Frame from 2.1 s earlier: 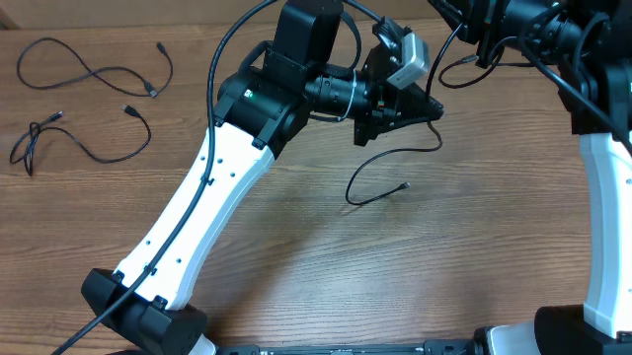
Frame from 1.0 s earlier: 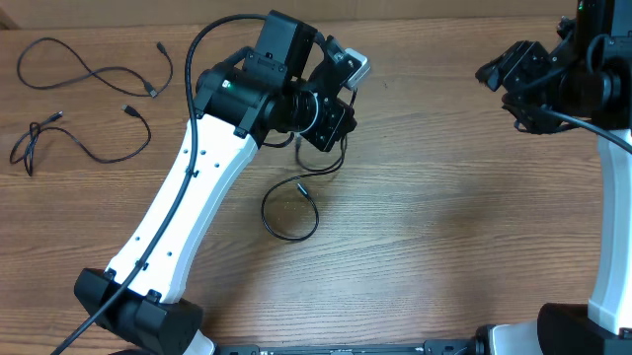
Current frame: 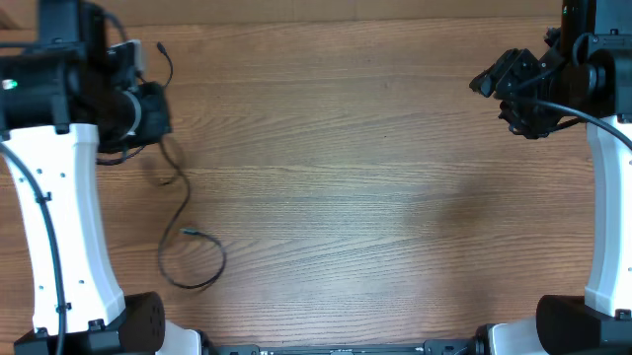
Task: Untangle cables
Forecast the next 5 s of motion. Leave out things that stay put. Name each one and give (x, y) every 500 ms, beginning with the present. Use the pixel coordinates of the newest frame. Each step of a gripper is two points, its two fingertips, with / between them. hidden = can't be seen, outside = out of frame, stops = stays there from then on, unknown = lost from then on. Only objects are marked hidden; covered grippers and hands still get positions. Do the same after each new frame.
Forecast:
black USB cable: (183, 210) (191, 198) (199, 185) (173, 195) (129, 206) (89, 215) (68, 218) (67, 221) (64, 225) (64, 226) (63, 194)
robot's left gripper: (165, 129)/(165, 129) (136, 140)/(136, 140) (179, 135)/(180, 135) (155, 177)/(155, 177) (92, 186)/(92, 186) (55, 196)/(55, 195) (19, 204)/(20, 204) outside (19, 263)/(43, 213) (43, 255)/(51, 235) (42, 196)/(42, 196)

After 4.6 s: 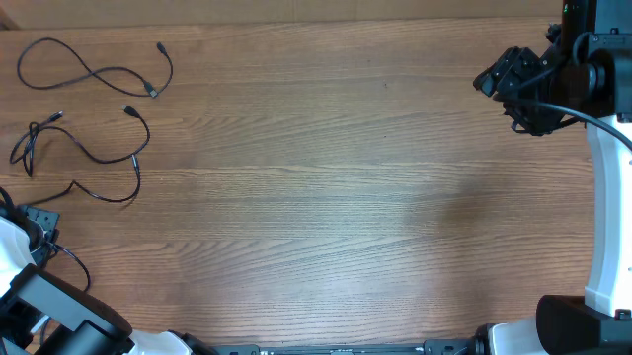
black USB cable: (64, 226) (63, 186) (61, 147) (86, 147) (111, 140) (135, 132) (146, 152) (123, 177) (82, 220) (68, 223) (65, 226)
robot's left gripper: (45, 245)/(46, 242) (32, 175)/(32, 175) (19, 133)/(19, 133) (47, 130)/(47, 130) (87, 124)/(87, 124) (103, 113)/(104, 113) (102, 120)/(102, 120) (65, 159)/(65, 158) (23, 203)/(23, 203) (15, 231)/(16, 228) (13, 236)/(15, 190)

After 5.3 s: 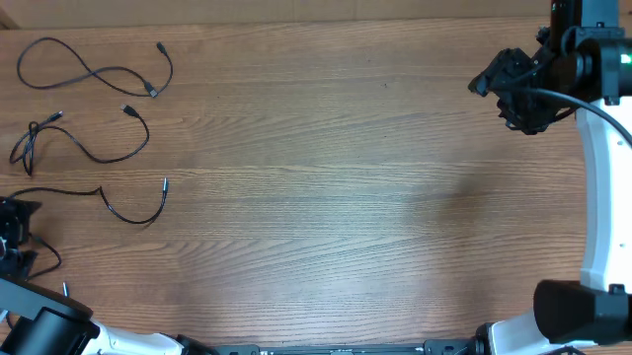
black USB cable: (62, 228) (60, 228) (60, 228) (60, 228) (59, 228) (59, 228) (59, 228) (62, 224) (64, 220) (70, 220) (79, 222)
robot's left gripper: (37, 251)/(40, 205) (42, 274)/(51, 228) (25, 287)/(38, 233) (45, 337)/(50, 289) (42, 313)/(70, 279) (50, 297)/(79, 274) (36, 296)/(79, 265) (36, 271)/(75, 248) (56, 230)/(60, 229) (22, 183)/(22, 183) (47, 212)/(45, 201)

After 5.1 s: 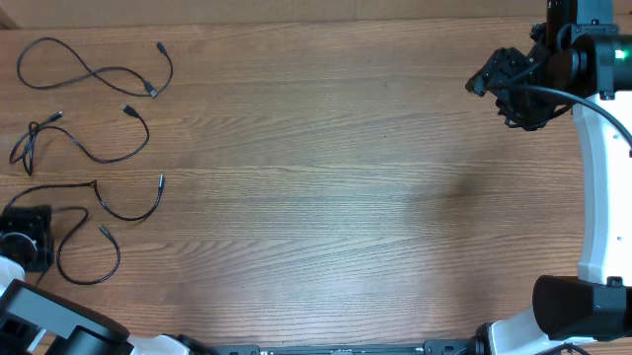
robot's left gripper: (50, 233)/(47, 207) (39, 251)/(42, 229) (29, 265)/(37, 218) (3, 234)/(26, 182) (114, 143)/(171, 131) (150, 146)/(201, 141) stops
robot's right gripper: (471, 87)/(500, 108) (470, 88)/(499, 109) (470, 88)/(499, 109) (470, 88)/(499, 109) (467, 95)/(496, 116) (452, 117)/(485, 136) (421, 175)/(467, 182) (428, 189)/(489, 197) (424, 179)/(485, 181) (456, 189)/(511, 188) (455, 199)/(508, 193)

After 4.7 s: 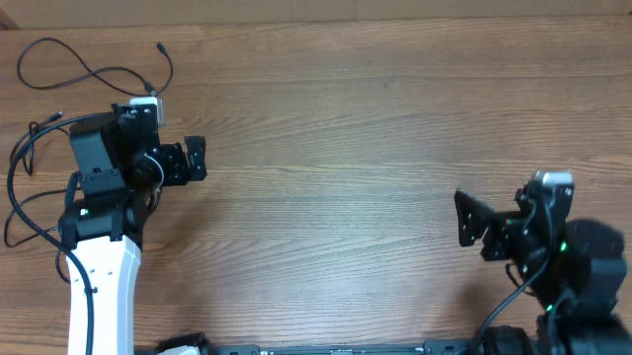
robot's left gripper: (152, 145)/(203, 141) (152, 145)/(203, 141) (152, 145)/(203, 141) (152, 145)/(203, 141) (152, 145)/(203, 141) (152, 145)/(203, 141) (152, 145)/(203, 141) (145, 146)/(198, 142) (130, 150)/(185, 145) (175, 159)/(227, 166) (185, 188)/(236, 198)

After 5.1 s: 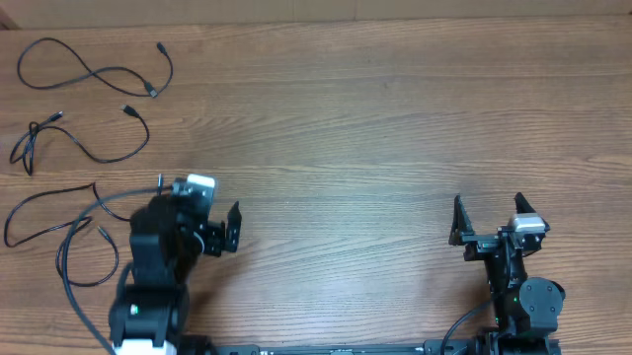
robot's left gripper: (184, 196)/(236, 206) (174, 209)/(228, 215) (174, 213)/(226, 212) (167, 209)/(220, 207) (159, 208)/(214, 204) stops

